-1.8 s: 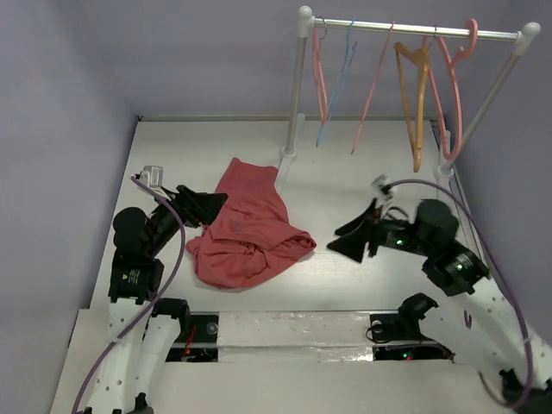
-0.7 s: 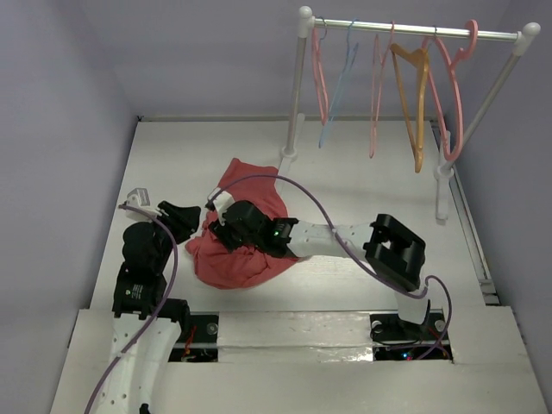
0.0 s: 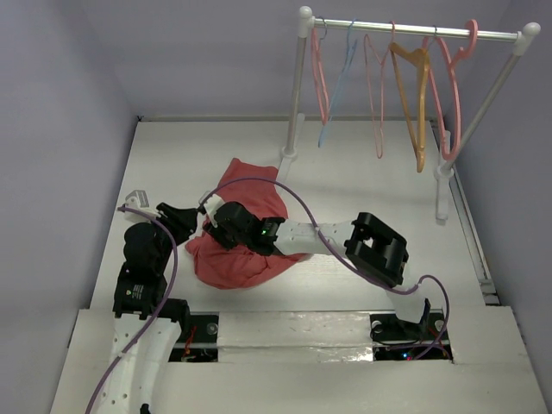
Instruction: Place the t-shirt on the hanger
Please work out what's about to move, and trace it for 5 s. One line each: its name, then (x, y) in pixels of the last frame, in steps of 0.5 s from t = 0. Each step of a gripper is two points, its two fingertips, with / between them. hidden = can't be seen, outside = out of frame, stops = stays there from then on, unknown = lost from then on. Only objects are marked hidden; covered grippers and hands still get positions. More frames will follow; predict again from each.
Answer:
red t-shirt: (248, 231) (248, 231) (250, 232) (252, 234) (253, 237) (253, 237) (232, 217) (210, 196) (234, 237) (241, 248) (240, 248)
robot's left gripper: (188, 213)/(194, 209) (190, 212)/(196, 208) (207, 210)/(211, 208) (238, 225)/(248, 223) (238, 219)/(247, 216) (248, 214)/(256, 213) (240, 206)/(240, 206) (186, 111)/(186, 111) (244, 226)/(244, 226) (266, 217)/(266, 217) (271, 220)/(271, 220)
robot's right gripper: (219, 235)/(226, 225) (228, 235)/(228, 234) (239, 211)/(239, 211) (248, 196)/(248, 196) (254, 194)/(254, 193) (257, 196)/(257, 196) (261, 196)/(261, 196) (244, 166)/(244, 166) (294, 213)/(294, 213) (300, 184)/(305, 181) (460, 65)/(479, 72)

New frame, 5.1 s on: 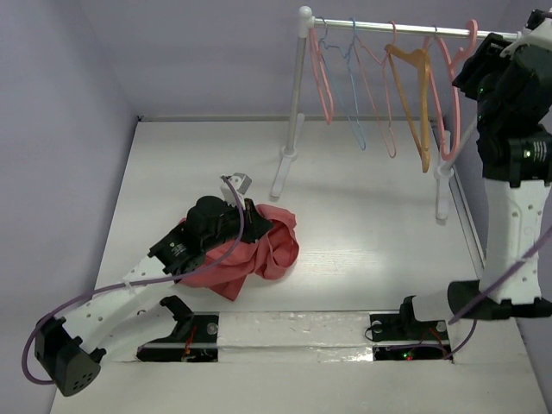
thick pink plastic hanger: (447, 88) (443, 87) (444, 91) (442, 90) (444, 90) (448, 91) (453, 101) (448, 138) (406, 204) (358, 235) (348, 245)
robot's left gripper: (272, 224)/(272, 224) (277, 231)/(277, 231) (280, 234)/(280, 234) (280, 234)/(280, 234) (280, 234)/(280, 234) (279, 234)/(279, 234) (279, 234)/(279, 234) (278, 232)/(278, 232) (277, 227)/(277, 227) (271, 206)/(271, 206) (268, 184)/(268, 184)
robot's right gripper: (473, 58)/(497, 67) (455, 93)/(477, 101) (446, 89)/(468, 97) (429, 91)/(446, 97) (444, 91)/(459, 95) (453, 93)/(455, 94) (459, 93)/(461, 94) (456, 135)/(458, 136) (402, 215)/(403, 215) (368, 241)/(369, 241) (364, 251)/(365, 251)

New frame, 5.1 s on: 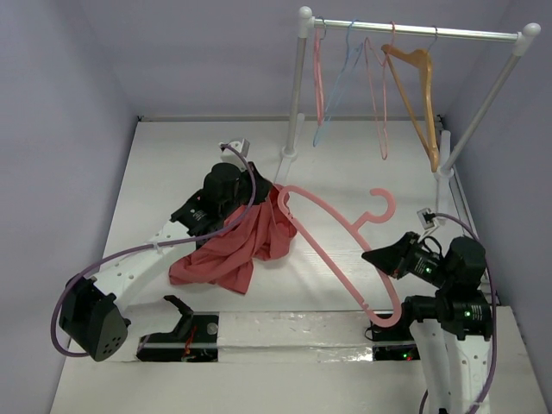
red t-shirt: (235, 241) (235, 240) (233, 242) (231, 236) (230, 231) (228, 224) (224, 232) (224, 233) (223, 219) (225, 200) (242, 192)
thick pink plastic hanger: (346, 248) (341, 244) (295, 258) (299, 244) (304, 234) (304, 221) (288, 234) (274, 223) (249, 197) (232, 170) (251, 161)
robot's left gripper: (270, 184)/(270, 184) (283, 189)/(283, 189) (275, 190)/(275, 190) (256, 185)/(256, 185) (244, 178)/(244, 178) (230, 167)/(230, 167) (237, 168)/(237, 168) (253, 181)/(253, 181) (252, 195)/(252, 195) (245, 205)/(245, 205) (230, 200)/(247, 201)
robot's right gripper: (362, 252)/(363, 252) (357, 247)/(357, 247) (306, 261)/(308, 260) (320, 240)/(322, 239) (319, 233)/(321, 233) (323, 225)/(324, 224) (305, 238)/(307, 237) (284, 231)/(285, 230) (257, 202)/(258, 201) (248, 177)/(250, 176) (270, 178)/(272, 177)

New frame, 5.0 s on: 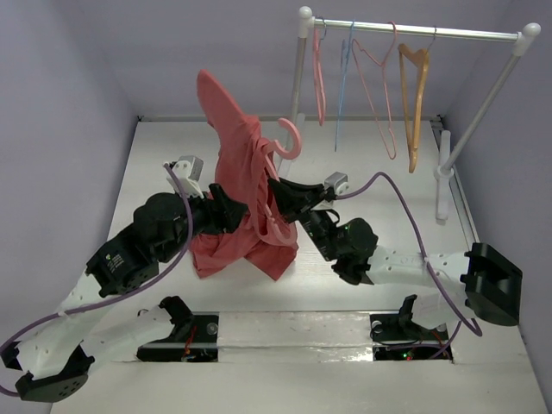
red t-shirt: (242, 192) (237, 197) (235, 200) (235, 205) (235, 209) (235, 208) (233, 207) (232, 205) (229, 198) (231, 217) (234, 230)
thick pink plastic hanger: (251, 161) (245, 170) (241, 179) (243, 187) (240, 194) (237, 191) (237, 190) (231, 181) (221, 159) (232, 185) (239, 200)
robot's left gripper: (229, 203)/(246, 204) (237, 157)/(257, 152) (240, 156)/(259, 146) (246, 161)/(247, 159) (243, 171)/(245, 169) (241, 166)/(243, 165) (240, 168)/(242, 167) (237, 158)/(238, 157) (226, 131)/(228, 129) (235, 161)/(237, 160) (238, 173)/(239, 172)
robot's right gripper: (271, 177)/(272, 176) (267, 188)/(268, 186) (262, 197)/(264, 196) (257, 204)/(259, 202) (255, 219)/(266, 212) (278, 233)/(284, 229) (273, 244)/(286, 235) (275, 249)/(275, 249) (289, 258)/(289, 258) (264, 277)/(264, 277) (262, 283)/(263, 282)

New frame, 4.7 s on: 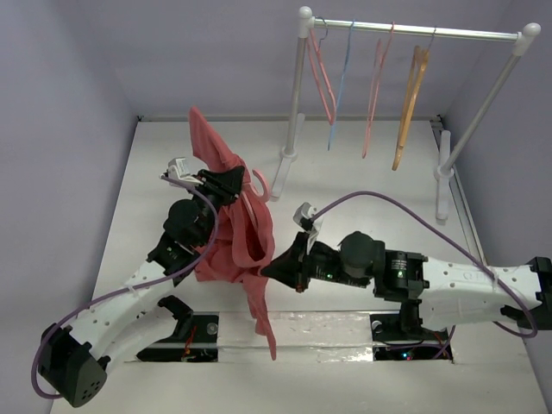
red t-shirt: (232, 224) (236, 234) (240, 244) (242, 250) (243, 250) (245, 252) (245, 254) (245, 253) (245, 248) (244, 232) (250, 232)
thick pink plastic hanger: (236, 193) (241, 204) (245, 214) (250, 220) (259, 225) (261, 233) (260, 238) (260, 238) (262, 242) (260, 228) (262, 215)
robot's left gripper: (237, 167)/(239, 166) (240, 181)/(242, 180) (242, 192)/(244, 191) (235, 194)/(238, 192) (215, 173)/(230, 163) (226, 170)/(239, 163) (221, 169)/(233, 162) (225, 166)/(226, 165) (209, 138)/(209, 138) (173, 111)/(173, 111) (158, 103)/(178, 91)
robot's right gripper: (261, 268)/(261, 268) (266, 287)/(277, 278) (256, 252)/(278, 232) (248, 209)/(248, 209) (276, 209)/(276, 209) (278, 219)/(278, 219) (279, 221)/(279, 221) (279, 223)/(279, 223) (283, 227)/(283, 227) (291, 225)/(291, 225) (296, 197)/(296, 197)

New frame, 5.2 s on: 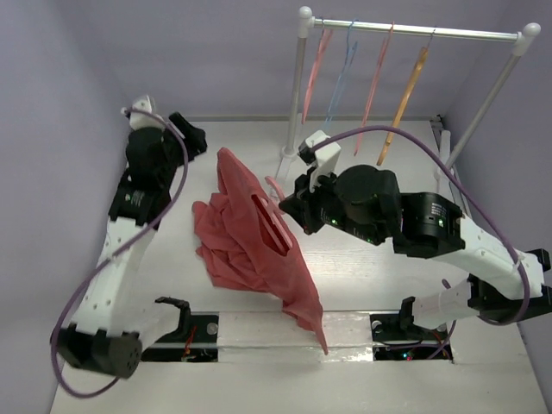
red t-shirt: (254, 244) (261, 240) (264, 244) (262, 242) (260, 240) (260, 237) (260, 235) (263, 242) (298, 259) (309, 267) (336, 247)
thick pink plastic hanger: (266, 222) (274, 213) (278, 219) (275, 215) (272, 211) (272, 209) (272, 203) (277, 214) (336, 243) (356, 249) (395, 236)
robot's left gripper: (186, 138)/(201, 131) (244, 177)/(256, 175) (269, 191)/(276, 186) (275, 189)/(281, 184) (276, 184)/(277, 183) (276, 184)/(277, 183) (278, 178)/(278, 176) (274, 189)/(281, 181) (239, 177)/(257, 174) (214, 189)/(236, 194) (212, 198)/(235, 210)
robot's right gripper: (283, 196)/(283, 196) (291, 183)/(291, 183) (292, 192)/(292, 192) (294, 190)/(294, 190) (285, 197)/(287, 196) (290, 226)/(315, 208) (276, 250)/(294, 237) (298, 246)/(301, 245) (347, 269)/(349, 269) (359, 271)/(362, 271) (391, 242)/(393, 243)

